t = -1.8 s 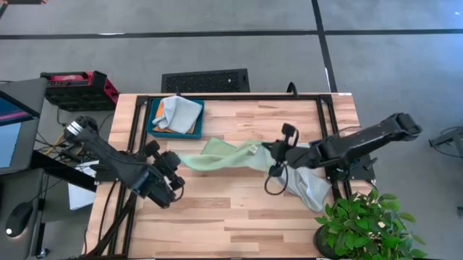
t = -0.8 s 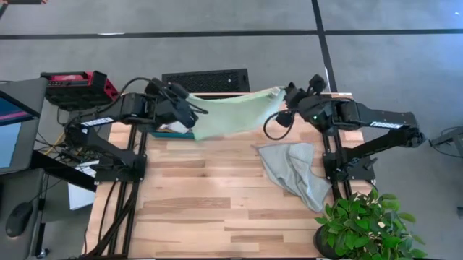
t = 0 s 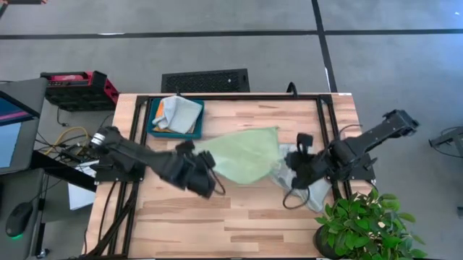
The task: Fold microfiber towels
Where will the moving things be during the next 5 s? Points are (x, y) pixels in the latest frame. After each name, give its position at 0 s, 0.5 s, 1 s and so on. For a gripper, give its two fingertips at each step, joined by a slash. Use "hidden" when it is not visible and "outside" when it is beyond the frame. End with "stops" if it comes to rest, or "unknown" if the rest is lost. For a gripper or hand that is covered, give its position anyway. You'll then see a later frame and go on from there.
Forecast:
green microfiber towel: (238, 154) (242, 171) (242, 171) (239, 165) (241, 160) (241, 158) stops
robot's left gripper: (204, 162)/(204, 162) (202, 197)/(202, 197) (205, 193)/(205, 193) (204, 171)/(204, 171) (196, 158)/(196, 158) (196, 152)/(196, 152) (198, 148)/(199, 149) (197, 147)/(201, 150) (206, 168)/(210, 172) (205, 175)/(210, 179) (205, 175)/(210, 179)
robot's right gripper: (285, 159)/(285, 159) (288, 195)/(288, 195) (286, 190)/(286, 190) (282, 170)/(282, 170) (286, 151)/(286, 151) (282, 142)/(282, 142) (282, 139)/(283, 137) (278, 145)/(282, 137) (280, 178)/(277, 168) (279, 174)/(278, 166) (278, 171)/(278, 164)

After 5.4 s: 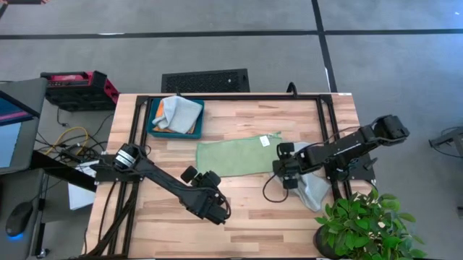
green microfiber towel: (241, 155) (240, 155) (229, 157) (220, 158) (212, 160) stops
robot's left gripper: (206, 176)/(211, 180) (207, 176)/(211, 180) (207, 177)/(211, 181) (204, 181)/(208, 185) (196, 182)/(201, 186) (194, 182)/(199, 186) (193, 182)/(198, 186) (192, 183)/(197, 187) (192, 183)/(197, 187) (197, 181)/(201, 185) (225, 179)/(227, 183)
robot's right gripper: (278, 169)/(278, 163) (270, 161)/(270, 161) (244, 155)/(244, 155) (220, 157)/(220, 157) (205, 162)/(205, 162) (204, 165)/(203, 162) (205, 169)/(200, 160) (211, 176)/(205, 167) (214, 177)/(209, 166) (239, 173)/(235, 161) (255, 169)/(253, 156)

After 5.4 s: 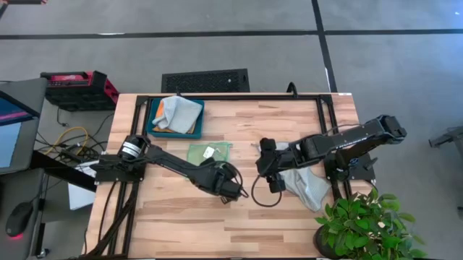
robot's left gripper: (222, 176)/(224, 180) (212, 169)/(215, 173) (203, 166)/(206, 169) (188, 165)/(192, 168) (190, 172)/(194, 176) (190, 176)/(193, 179) (186, 174)/(187, 176) (184, 174)/(186, 177) (186, 166)/(190, 171) (173, 161)/(178, 165) (186, 172)/(190, 175)

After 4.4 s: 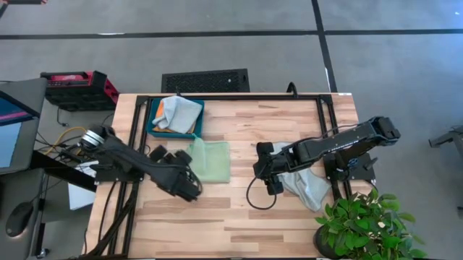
green microfiber towel: (208, 161) (208, 161) (208, 161) (208, 161) (211, 161) (216, 160) (216, 147) (205, 129) (188, 119) (181, 117) (179, 116)
robot's left gripper: (175, 158)/(179, 162) (184, 172)/(189, 175) (186, 168)/(191, 171) (185, 168)/(190, 170) (191, 170)/(196, 173) (196, 170)/(196, 170) (203, 151)/(203, 151) (193, 122)/(193, 122) (167, 116)/(167, 116) (159, 112)/(159, 112) (157, 114)/(157, 114)
robot's right gripper: (258, 178)/(256, 166) (257, 178)/(255, 166) (257, 178)/(255, 166) (257, 178)/(254, 166) (257, 178)/(254, 166) (257, 178)/(254, 166) (257, 178)/(255, 166) (257, 178)/(255, 166) (257, 178)/(254, 166) (257, 178)/(254, 166) (254, 170)/(253, 157)

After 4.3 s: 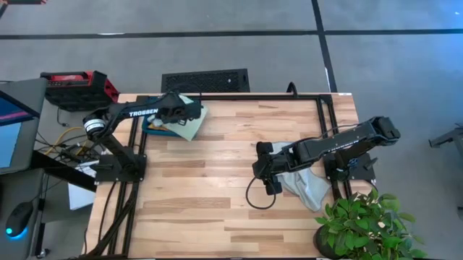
robot's left gripper: (161, 112)/(161, 112) (159, 114)/(159, 114) (157, 113)/(158, 113) (151, 114)/(155, 113) (157, 110)/(161, 111) (180, 115)/(184, 117) (179, 107)/(183, 109) (209, 117)/(212, 121) (245, 134)/(245, 138) (260, 144)/(260, 148) (258, 147)/(258, 151)
robot's right gripper: (257, 178)/(254, 166) (256, 176)/(254, 163) (253, 169)/(252, 157) (253, 169)/(252, 157) (254, 169)/(253, 157) (253, 169)/(252, 157) (254, 169)/(253, 156) (258, 168)/(259, 155) (263, 175)/(262, 162) (268, 171)/(268, 159) (269, 171)/(269, 159)

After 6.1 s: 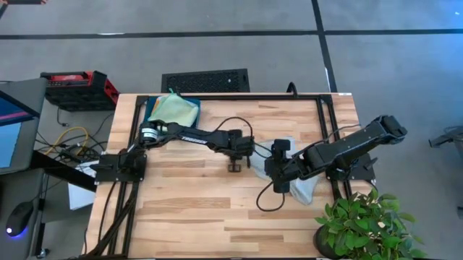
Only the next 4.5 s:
gray microfiber towel: (284, 168) (265, 165) (258, 166) (256, 167) (252, 168) (238, 167) (226, 164) (224, 159) (225, 155) (225, 154)
robot's left gripper: (237, 156)/(237, 157) (224, 155)/(224, 155) (219, 156)/(219, 156) (222, 157)/(222, 157) (219, 155)/(219, 155) (208, 143)/(208, 143) (207, 135)/(207, 135) (206, 126)/(206, 126) (211, 118)/(211, 118) (212, 113)/(212, 113)
robot's right gripper: (268, 171)/(268, 158) (262, 169)/(261, 157) (245, 163)/(242, 150) (234, 156)/(231, 145) (231, 158)/(227, 148) (231, 161)/(226, 150) (223, 156)/(220, 145) (221, 150)/(220, 138) (224, 149)/(224, 140) (227, 159)/(228, 151)

